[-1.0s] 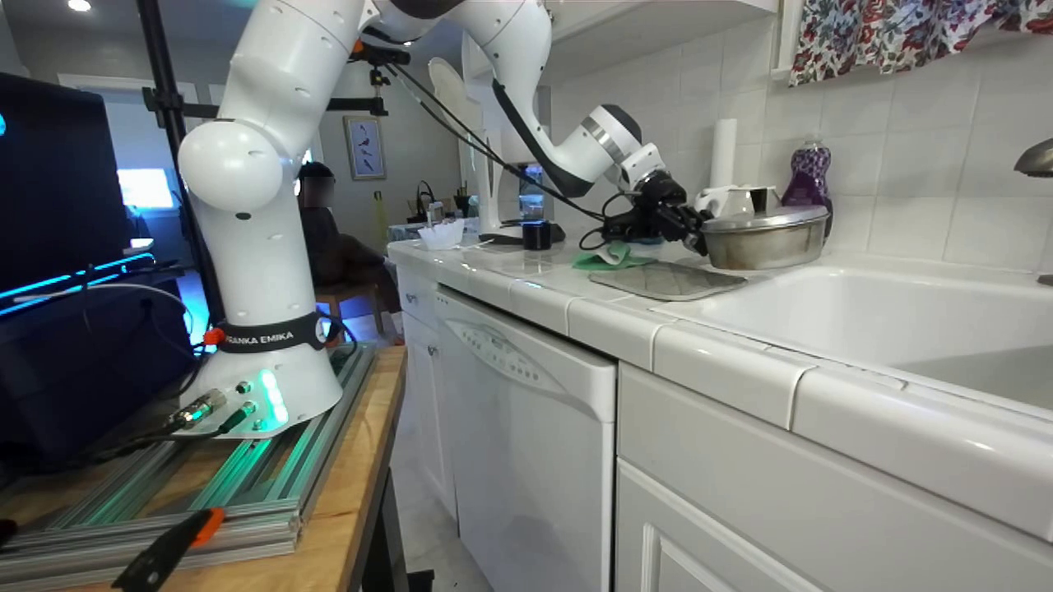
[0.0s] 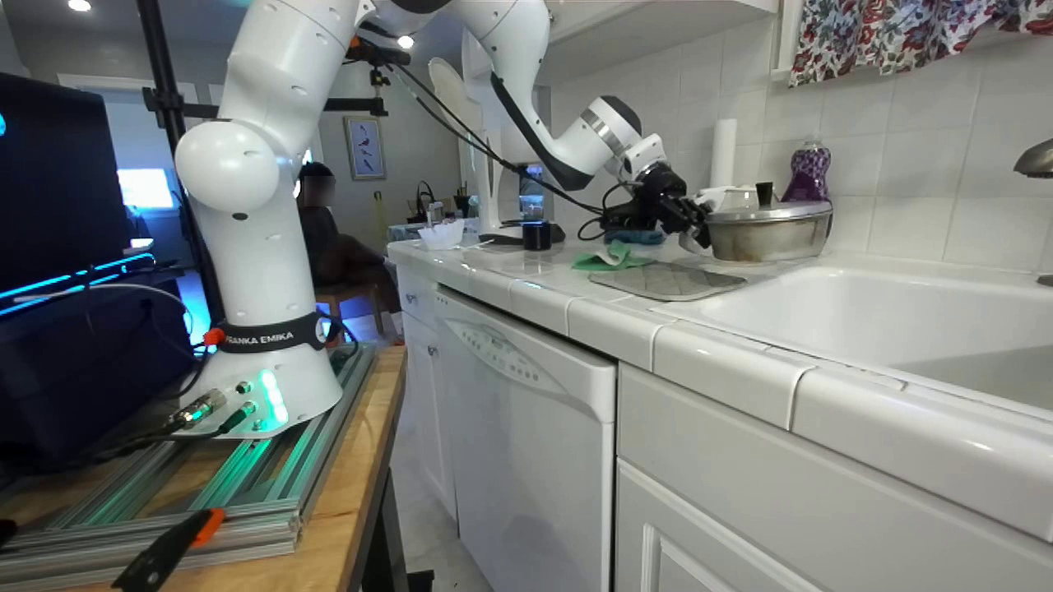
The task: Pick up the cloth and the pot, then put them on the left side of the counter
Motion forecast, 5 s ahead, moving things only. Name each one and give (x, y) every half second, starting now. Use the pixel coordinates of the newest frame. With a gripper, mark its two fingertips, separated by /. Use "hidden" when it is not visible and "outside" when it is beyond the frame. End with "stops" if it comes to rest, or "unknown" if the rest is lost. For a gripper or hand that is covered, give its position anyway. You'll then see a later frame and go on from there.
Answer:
metal pot with lid: (767, 230) (739, 236) (711, 242) (687, 248) (676, 253) (707, 245) (719, 247) (712, 236) (685, 233) (679, 250) (676, 258)
gripper: (711, 242)/(724, 242) (693, 238)/(704, 238) (657, 245)/(667, 245) (643, 258)/(657, 256) (637, 262)/(652, 259) (663, 250)/(678, 246) (669, 251)/(684, 247) (667, 241)/(681, 238) (639, 238)/(652, 238) (635, 252)/(649, 252) (628, 253)/(648, 252)

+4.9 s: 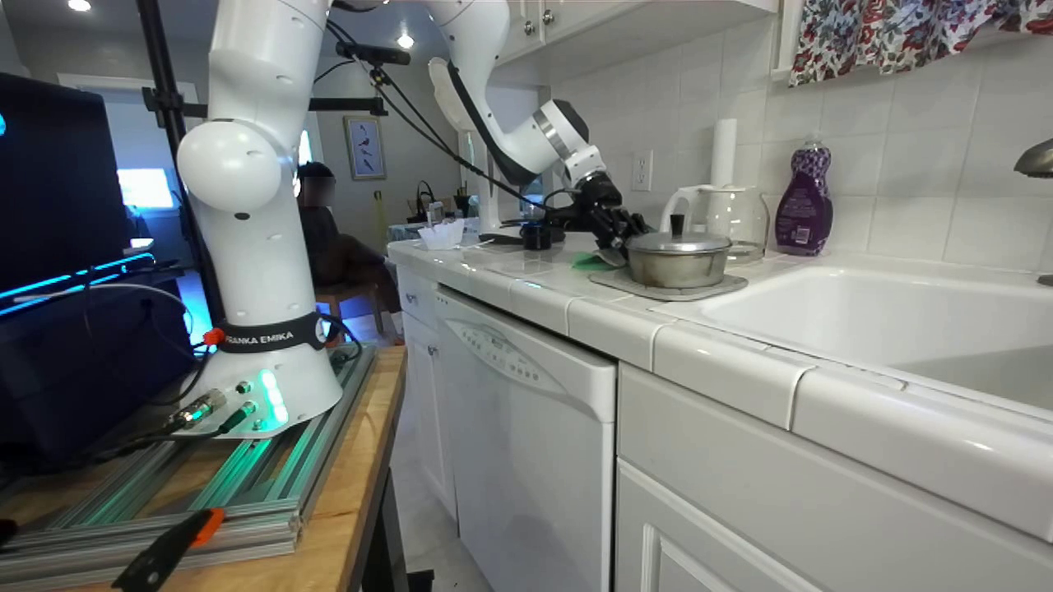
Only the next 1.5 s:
gripper: (632, 254)/(647, 254) (618, 246)/(650, 245) (610, 230)/(646, 228) (591, 199)/(629, 200)

